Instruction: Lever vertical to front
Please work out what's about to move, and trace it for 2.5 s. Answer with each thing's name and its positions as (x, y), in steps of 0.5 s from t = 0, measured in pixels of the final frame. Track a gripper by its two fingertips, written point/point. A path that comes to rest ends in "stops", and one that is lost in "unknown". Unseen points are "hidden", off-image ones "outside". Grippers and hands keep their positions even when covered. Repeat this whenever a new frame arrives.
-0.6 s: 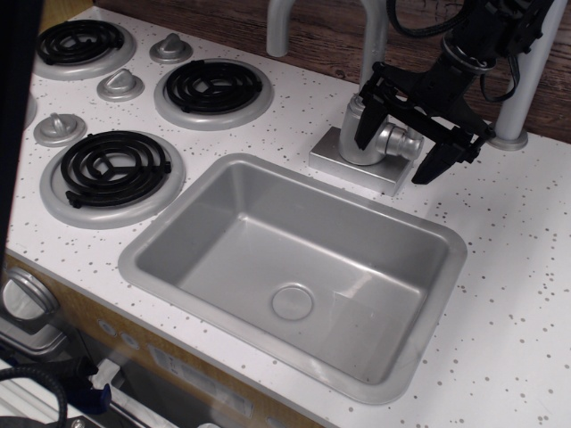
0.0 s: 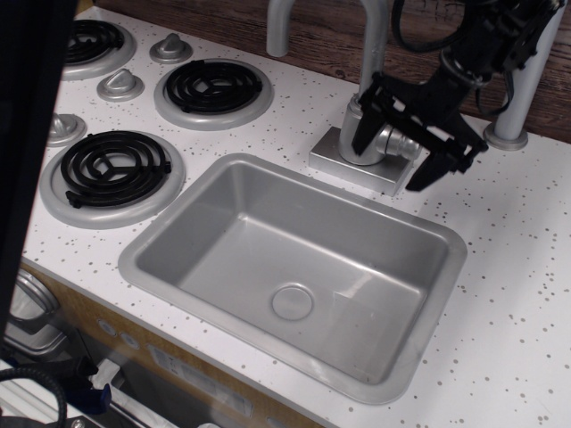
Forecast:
silver faucet lever: (419, 116) (419, 116) (419, 116) (415, 125) (410, 134) (406, 144)
black robot gripper: (357, 153)/(410, 189) (369, 121)/(418, 160) (379, 107)/(426, 147) (377, 124)/(419, 157) (375, 141)/(411, 167) (373, 158)/(404, 176)

